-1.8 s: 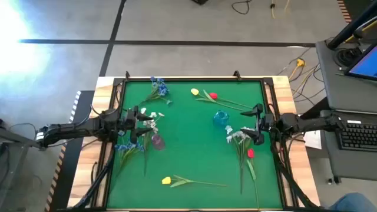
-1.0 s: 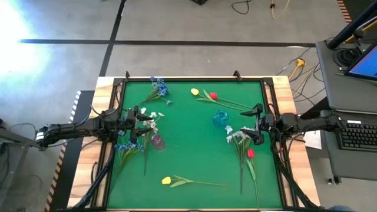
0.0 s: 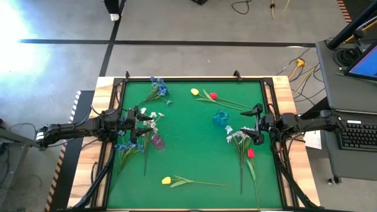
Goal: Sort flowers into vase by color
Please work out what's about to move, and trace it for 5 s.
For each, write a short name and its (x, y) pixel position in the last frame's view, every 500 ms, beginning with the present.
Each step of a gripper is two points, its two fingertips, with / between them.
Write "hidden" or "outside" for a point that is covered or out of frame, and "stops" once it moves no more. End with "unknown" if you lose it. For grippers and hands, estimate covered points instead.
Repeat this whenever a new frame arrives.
robot's left gripper: (153, 120)/(153, 129) (153, 120)/(153, 129) (148, 103)/(149, 110) (148, 103)/(150, 108) (151, 104)/(152, 109) (153, 98)/(158, 104) (152, 95)/(159, 102) (152, 95)/(158, 103) (152, 96)/(158, 103) (153, 96)/(159, 104) (155, 98)/(161, 105)
robot's right gripper: (238, 131)/(238, 116) (238, 131)/(238, 116) (238, 131)/(239, 115) (241, 128)/(239, 116) (241, 122)/(240, 111) (237, 117)/(243, 111) (235, 138)/(245, 134) (237, 151)/(249, 148) (233, 152)/(245, 147) (234, 150)/(241, 148) (235, 148)/(237, 147)

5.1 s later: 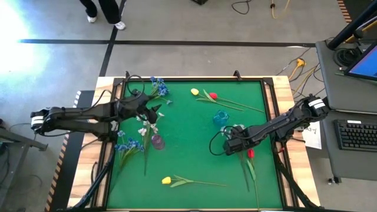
white flower bunch: (238, 145) (238, 145) (232, 147) (226, 148) (214, 125) (240, 85) (247, 86) (241, 89) (236, 92) (232, 96) (229, 97)
robot's left gripper: (155, 97)/(161, 104) (156, 95)/(162, 102) (158, 93)/(164, 100) (162, 102)/(166, 110) (161, 102)/(165, 109) stops
robot's right gripper: (235, 147)/(237, 146) (235, 147)/(236, 146) (234, 151)/(234, 150) (224, 154)/(224, 153) (206, 132)/(206, 131) (233, 87)/(234, 87) (239, 89)/(240, 89) (232, 93)/(233, 92) (227, 97)/(230, 94) (224, 102)/(231, 95) (222, 105)/(232, 95)

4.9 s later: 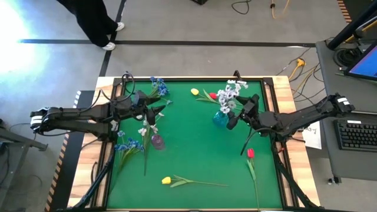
white flower bunch: (229, 98) (227, 95) (224, 92) stops
robot's left gripper: (161, 99)/(165, 106) (161, 99)/(165, 106) (160, 103)/(165, 109) (143, 103)/(151, 109) (148, 97)/(155, 104) (149, 92)/(154, 99) (149, 94)/(154, 101) (150, 94)/(154, 101) (150, 95)/(154, 102) (145, 96)/(151, 103) (145, 96)/(150, 102)
robot's right gripper: (222, 104)/(231, 95) (223, 109)/(232, 100) (223, 120)/(230, 111) (224, 121)/(231, 112) (224, 121)/(232, 112) (225, 118)/(233, 109) (224, 114)/(233, 105) stops

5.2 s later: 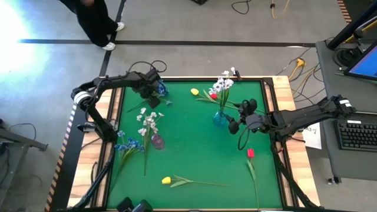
blue flower bunch: (156, 93) (156, 94) (157, 89) (156, 95) (154, 104) (153, 112) (152, 113) (152, 113) (151, 113) (153, 117) (154, 121)
robot's left gripper: (147, 95)/(152, 102) (149, 98)/(153, 102) (152, 96)/(152, 96) (164, 84)/(164, 84) (164, 104)/(164, 104) (159, 121)/(159, 121) (156, 120)/(156, 120) (154, 121)/(154, 121) (155, 121)/(156, 122) (154, 120)/(156, 124) (155, 124)/(158, 131)
robot's right gripper: (224, 114)/(232, 105) (224, 116)/(232, 105) (223, 117)/(231, 106) (226, 120)/(233, 110) (228, 122)/(235, 112) stops

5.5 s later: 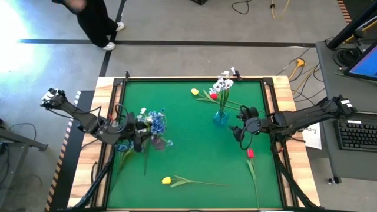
red tulip: (252, 170) (252, 170) (252, 170) (252, 170) (252, 170) (251, 168) (249, 166) (243, 159) (223, 143) (208, 134) (201, 128)
robot's left gripper: (153, 125)/(155, 132) (148, 121)/(150, 126) (144, 113)/(148, 118) (142, 107)/(146, 113) (142, 107)/(146, 113) (144, 109)/(148, 115) (144, 109)/(149, 116) (145, 109)/(149, 116) (142, 103)/(146, 110) stops
robot's right gripper: (228, 127)/(235, 118) (236, 145)/(242, 138) (242, 154)/(249, 149) (253, 160)/(263, 154) (252, 168)/(262, 161) (248, 166)/(257, 160) (248, 166)/(251, 164) (241, 156)/(241, 156) (218, 141)/(218, 141) (203, 131)/(203, 131) (198, 126)/(198, 126)

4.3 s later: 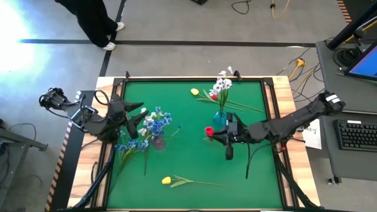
red tulip: (210, 136) (204, 131) (198, 133) (190, 135) (177, 134) (169, 133) (164, 132) (164, 129) (164, 125) (162, 127) (160, 129)
robot's left gripper: (144, 104)/(149, 112) (142, 102)/(146, 110) (146, 106)/(150, 114) (147, 109)/(151, 117) (141, 108)/(145, 116) stops
robot's right gripper: (207, 134)/(207, 134) (199, 126)/(199, 126) (195, 130)/(195, 130) (187, 133)/(187, 133) (172, 133)/(172, 133) (166, 129)/(166, 129) (163, 127)/(163, 127) (162, 126)/(162, 126) (162, 123)/(162, 122) (159, 123)/(159, 123) (158, 126)/(158, 125)

